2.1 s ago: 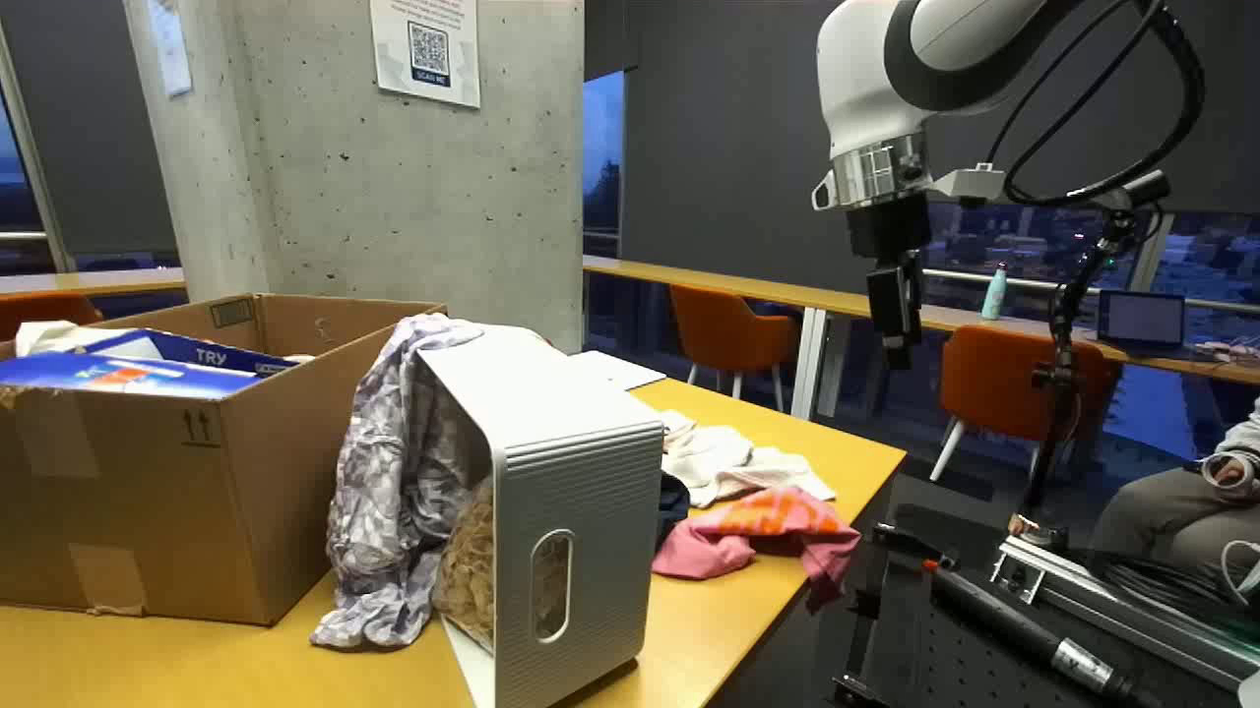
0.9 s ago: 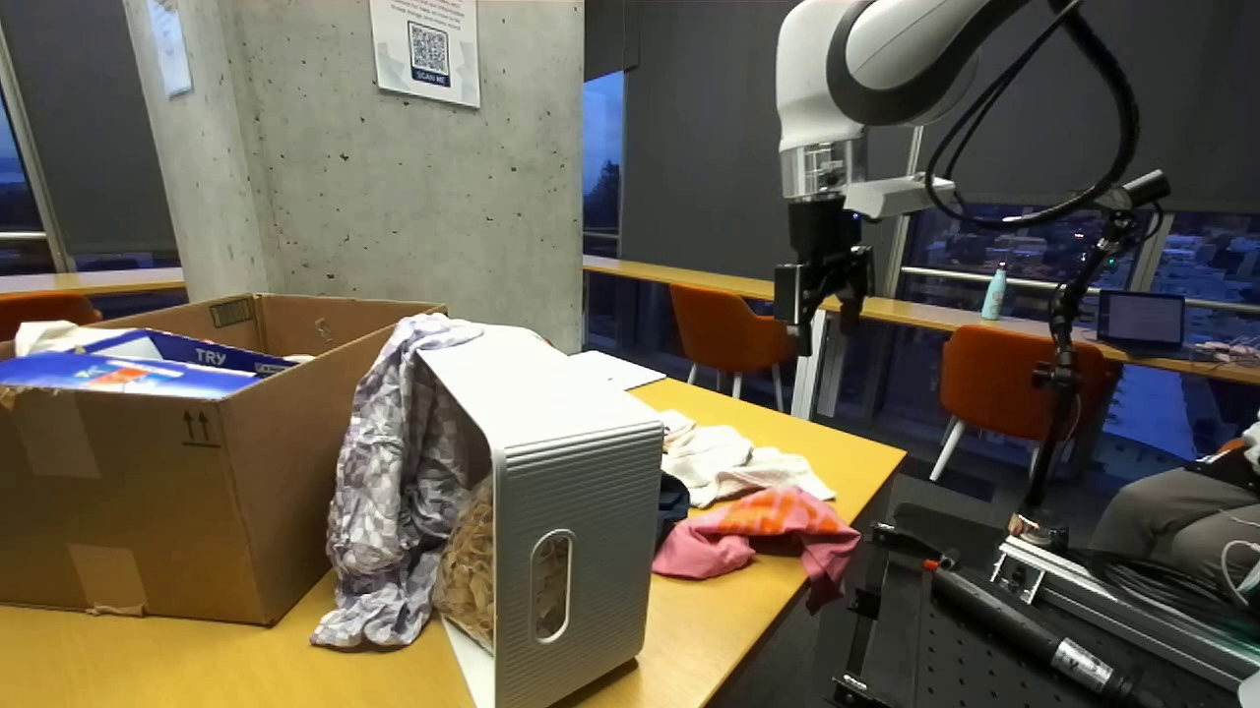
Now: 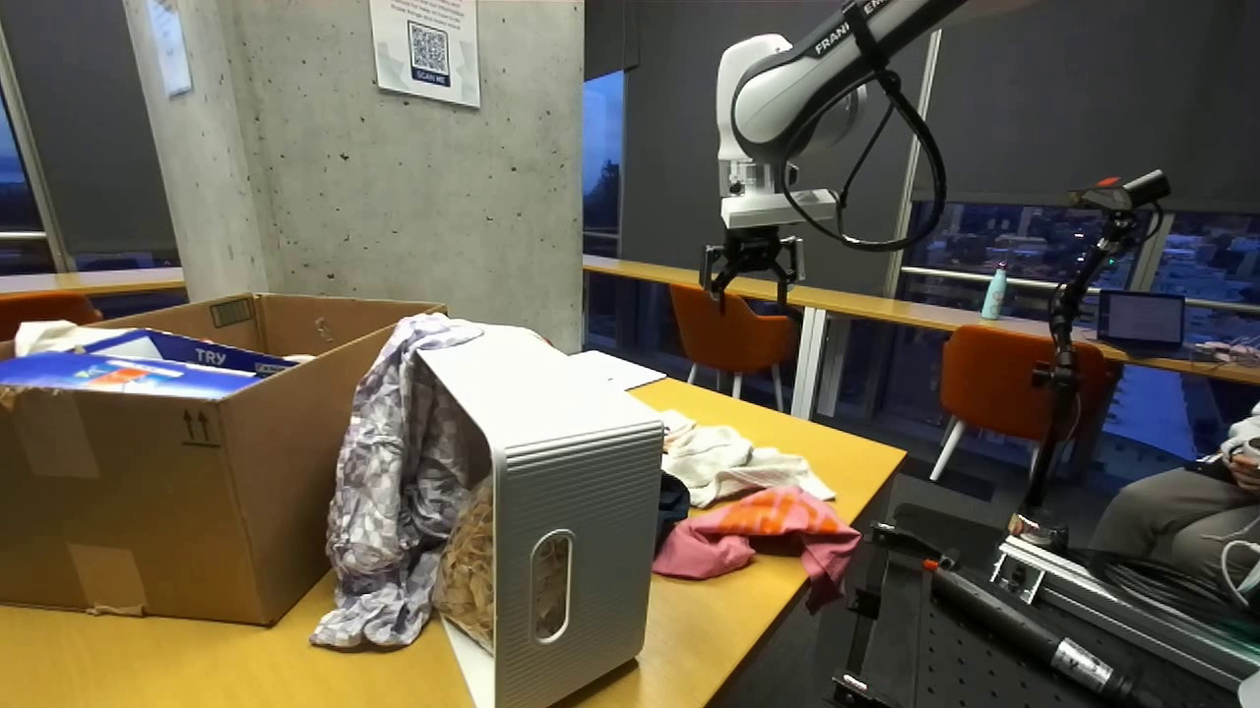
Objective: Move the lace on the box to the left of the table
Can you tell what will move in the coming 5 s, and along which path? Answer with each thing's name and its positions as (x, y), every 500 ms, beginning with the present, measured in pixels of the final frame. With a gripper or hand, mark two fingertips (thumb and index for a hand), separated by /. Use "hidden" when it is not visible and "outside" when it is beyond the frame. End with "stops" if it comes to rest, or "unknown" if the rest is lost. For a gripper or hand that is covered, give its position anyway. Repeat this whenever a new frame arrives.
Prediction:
white lace: (465, 334) (465, 334) (465, 334) (465, 334) (465, 334) (465, 334) (465, 334) (465, 334) (465, 334) (496, 330) (545, 303)
human hand: (1242, 456)/(1234, 468) (1244, 464)/(1234, 476) outside outside (1232, 394)/(1219, 406) (1222, 414)/(1210, 425) (1229, 426)/(1218, 437) (1237, 422)/(1225, 435) (1244, 407)/(1234, 419) (1250, 384)/(1242, 397) (1252, 362)/(1244, 372)
gripper: (779, 306)/(724, 313) (760, 320)/(708, 325) (706, 312)/(658, 305) (682, 328)/(633, 317) (678, 334)/(630, 319) (654, 369)/(610, 347) (618, 399)/(571, 376) (599, 416)/(557, 401) (584, 414)/(570, 410) (571, 381)/(569, 381) (587, 317)/(586, 317)

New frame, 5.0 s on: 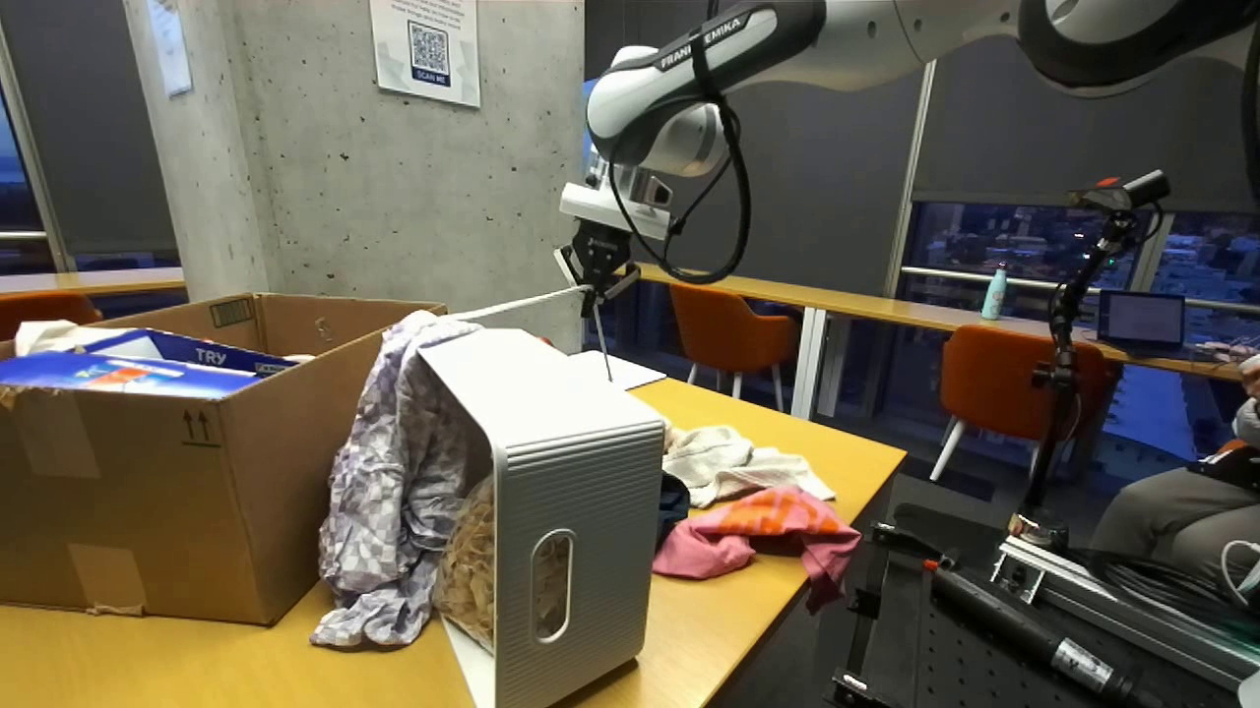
white lace: (545, 303) (566, 273) (587, 259) (609, 247) (689, 283) (774, 322) (781, 335) (775, 346) (755, 373) (737, 409) (724, 419)
human hand: (1252, 362)/(1244, 372) (1245, 351)/(1237, 362) (1233, 340)/(1220, 352) (1221, 329)/(1202, 341) (1204, 328)/(1184, 340) (1186, 327)/(1167, 340) (1190, 339)/(1173, 349) (1191, 367)/(1174, 377) (1194, 397)/(1176, 407) (1199, 411)/(1179, 420) (1240, 421)/(1225, 433)
gripper: (587, 317)/(586, 317) (613, 262)/(611, 262) (634, 206)/(633, 206) (679, 176)/(678, 176) (753, 171)/(752, 171) (815, 181)/(814, 182) (810, 211)/(809, 211) (796, 218)/(794, 218) (753, 296)/(752, 296) (730, 378)/(729, 378) (697, 401)/(695, 401)

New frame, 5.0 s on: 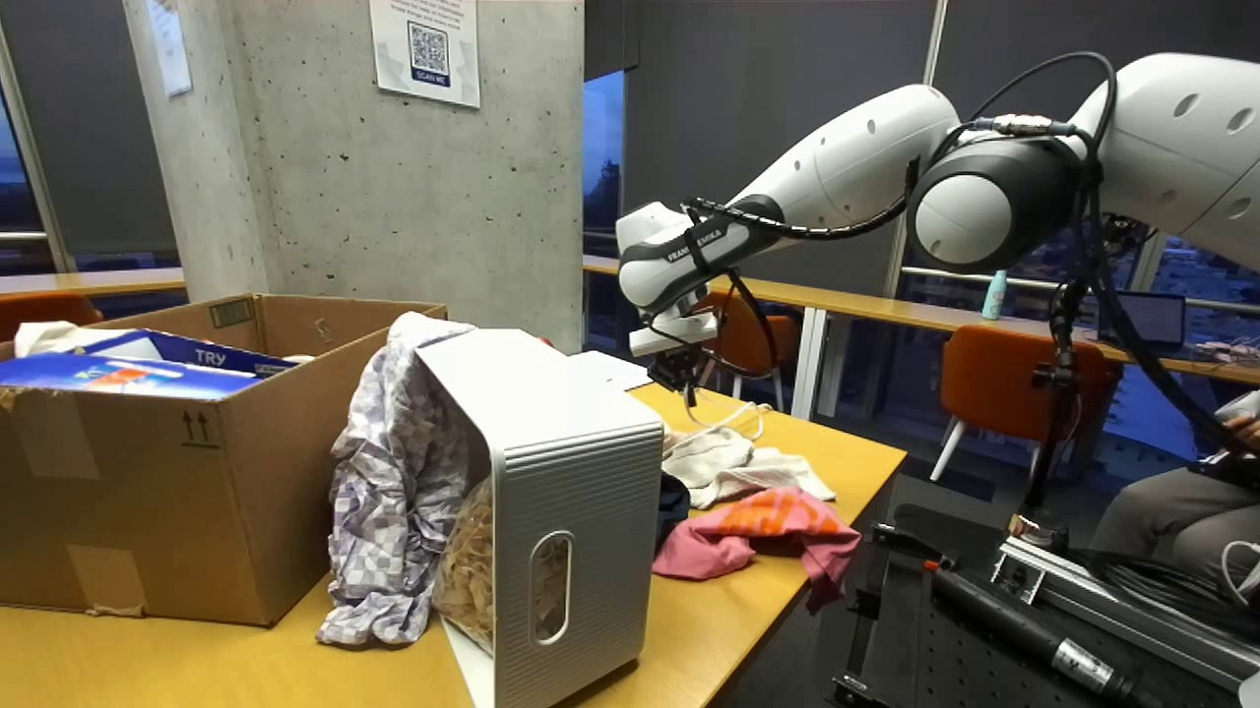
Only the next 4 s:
white lace: (724, 419) (706, 421) (709, 414) (714, 412) (723, 417) (729, 428) (734, 437) stops
human hand: (1240, 421)/(1225, 433) (1222, 408)/(1208, 420) (1221, 409)/(1207, 421) (1200, 409)/(1184, 421) (1196, 410)/(1178, 422) (1201, 417)/(1186, 427) (1207, 417)/(1193, 426) (1217, 397)/(1202, 407) (1223, 385)/(1207, 395)
gripper: (697, 401)/(695, 401) (632, 389)/(630, 390) (679, 407)/(678, 407) (725, 387)/(724, 388) (754, 402)/(753, 403) (777, 432)/(776, 432) (770, 446)/(763, 449) (770, 416)/(740, 431) (769, 374)/(725, 394)

